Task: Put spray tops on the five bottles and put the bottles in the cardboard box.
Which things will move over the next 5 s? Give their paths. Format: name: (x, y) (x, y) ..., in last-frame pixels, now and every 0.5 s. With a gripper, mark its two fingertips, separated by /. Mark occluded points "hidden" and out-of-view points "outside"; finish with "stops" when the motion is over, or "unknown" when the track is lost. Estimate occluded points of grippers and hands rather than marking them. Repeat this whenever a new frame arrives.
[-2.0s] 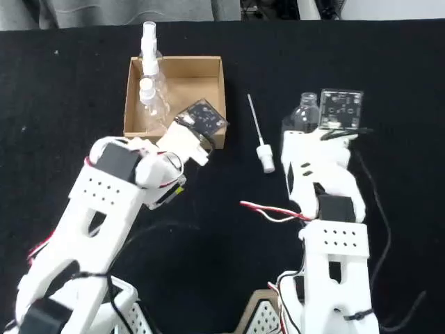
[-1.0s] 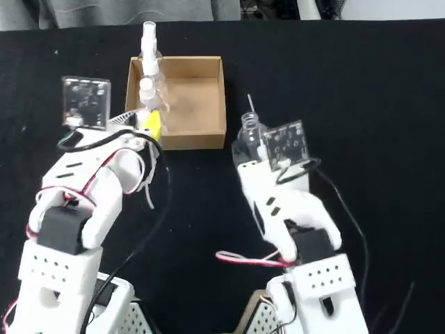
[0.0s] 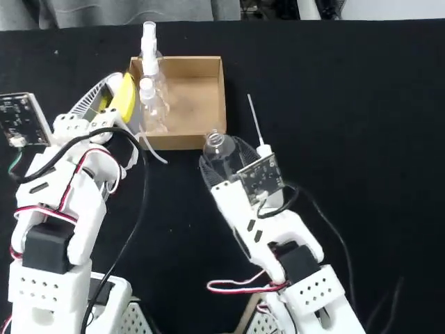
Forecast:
clear plastic bottle: (225, 159) (209, 168) (202, 174) (195, 180) (191, 184) (191, 184) (190, 184) (189, 186) stops
white spray top with tube: (131, 113) (114, 102) (116, 108) (118, 114) (117, 118) (110, 120) (111, 124) (122, 133) (133, 141) (151, 153) (164, 161)
left gripper: (113, 74)/(128, 72) (87, 65)/(102, 62) (89, 71)/(103, 68) (90, 76)/(105, 73) (88, 81)/(104, 78) (81, 84)/(97, 81) (82, 89)/(98, 86) (95, 97)/(111, 94) (108, 105)/(124, 102) (128, 118)/(145, 115) (144, 127)/(161, 125)
right gripper: (202, 157)/(234, 136) (186, 169)/(217, 146) (179, 176)/(208, 151) (172, 183)/(200, 156) (168, 187)/(195, 159) (168, 187)/(195, 159) (168, 188)/(194, 160) (166, 190)/(191, 161) (164, 192)/(189, 163) stops

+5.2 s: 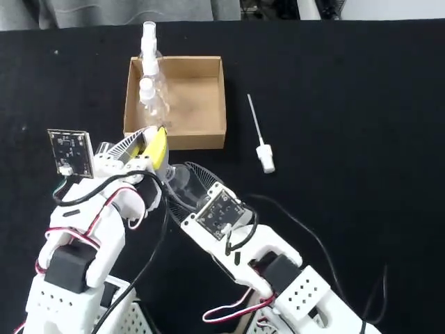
white spray top with tube: (165, 162) (169, 165) (171, 166) (171, 165) (171, 164) (172, 163) (172, 162) (173, 165) (174, 169) (176, 172) (180, 171)
left gripper: (145, 129)/(163, 127) (151, 133)/(169, 132) (152, 144)/(184, 145) (140, 141)/(181, 142) (123, 138)/(163, 135) (107, 143)/(146, 135) (91, 148)/(129, 136) (100, 152)/(137, 143) (115, 155)/(151, 153) (127, 158)/(163, 160) (128, 159)/(167, 160)
right gripper: (164, 192)/(186, 162) (166, 191)/(188, 161) (167, 189)/(192, 159) (168, 188)/(193, 158) (168, 187)/(193, 157) (167, 185)/(193, 157) (166, 184)/(194, 157) (164, 186)/(191, 158) (162, 189)/(188, 160) (161, 191)/(186, 161) (164, 190)/(189, 159)

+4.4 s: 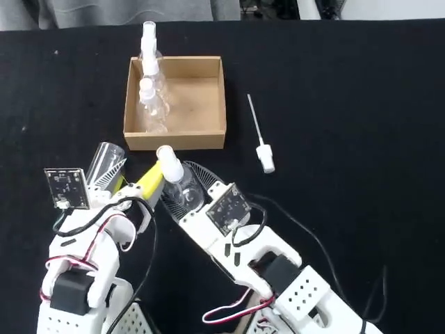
clear plastic bottle: (184, 187) (185, 186) (185, 185) (183, 184) (190, 178) (204, 164) (208, 144) (204, 122) (205, 88) (202, 72) (199, 71)
white spray top with tube: (175, 172) (179, 171) (183, 173) (186, 178) (195, 174) (210, 160) (214, 139) (210, 117) (207, 78) (204, 58) (200, 55)
left gripper: (127, 158)/(163, 160) (128, 159)/(166, 160) (124, 158)/(163, 157) (111, 154)/(151, 153) (91, 158)/(118, 154) (79, 162)/(91, 159) (75, 162)/(81, 160) (70, 161)/(76, 160) stops
right gripper: (161, 191)/(185, 161) (163, 190)/(188, 159) (165, 189)/(190, 159) (165, 190)/(189, 160) (170, 182)/(196, 157) (182, 166)/(215, 143) (184, 145)/(219, 122) (179, 123)/(212, 100) (186, 88)/(218, 74) (186, 71)/(215, 62) (184, 71)/(213, 62)

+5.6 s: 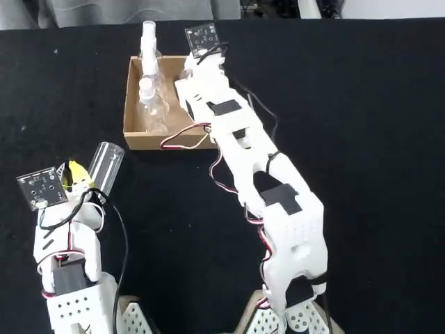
left gripper: (65, 163)/(71, 161) (65, 163)/(71, 161) (65, 163)/(71, 161) (65, 163)/(71, 161) (65, 163)/(71, 161) (66, 167)/(78, 163) (68, 172)/(88, 165) (62, 178)/(90, 167) (58, 182)/(94, 170) (66, 180)/(104, 177) (74, 184)/(116, 186)
right gripper: (178, 81)/(207, 73) (176, 83)/(205, 75) (175, 85)/(206, 77) (173, 88)/(208, 80) (174, 87)/(210, 80) (172, 90)/(209, 81) (170, 93)/(207, 82) (171, 97)/(209, 83) (188, 105)/(226, 90) (215, 120)/(251, 106) (242, 121)/(278, 113)

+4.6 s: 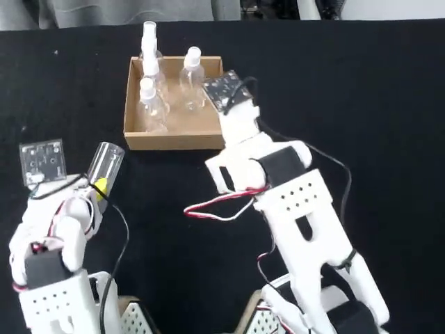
clear plastic bottle: (103, 177) (103, 177) (103, 177) (103, 177) (100, 177) (97, 180) (97, 184) (107, 190) (129, 198) (150, 206) (163, 211)
left gripper: (68, 180)/(106, 179) (75, 185)/(118, 187) (77, 180)/(118, 186) (80, 176)/(119, 184) (83, 175)/(115, 184) (83, 177)/(110, 187) (83, 180)/(106, 197) (94, 184)/(112, 207) (118, 189)/(131, 213) (143, 194)/(150, 220) (156, 196)/(162, 223)
right gripper: (220, 123)/(257, 110) (248, 120)/(284, 113) (248, 121)/(284, 114) (248, 121)/(284, 114) (247, 123)/(283, 116) (246, 125)/(282, 118) (246, 124)/(282, 117) (256, 124)/(292, 118) (279, 123)/(315, 121) (301, 123)/(338, 124) (315, 122)/(352, 126)

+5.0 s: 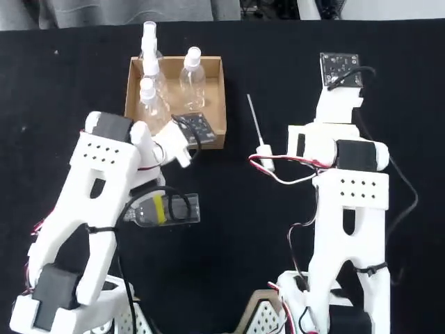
white spray top with tube: (262, 141) (262, 141) (262, 141) (262, 141) (260, 141) (258, 141) (268, 139) (280, 134) (263, 141) (236, 149) (193, 158)
left gripper: (156, 196)/(162, 223) (130, 185)/(161, 209) (106, 185)/(151, 190) (99, 185)/(143, 181) (99, 185)/(142, 181) (99, 186)/(143, 181) (97, 188)/(140, 182) (87, 189)/(129, 180) (67, 190)/(107, 174) (52, 192)/(90, 171) (43, 194)/(79, 172)
right gripper: (315, 122)/(352, 126) (294, 131)/(327, 131) (271, 136)/(301, 133) (259, 143)/(284, 138) (256, 147)/(275, 142) (255, 150)/(268, 146) (265, 146)/(277, 143) (276, 143)/(290, 140) (266, 155)/(279, 148) (246, 165)/(257, 155) (212, 172)/(218, 159)

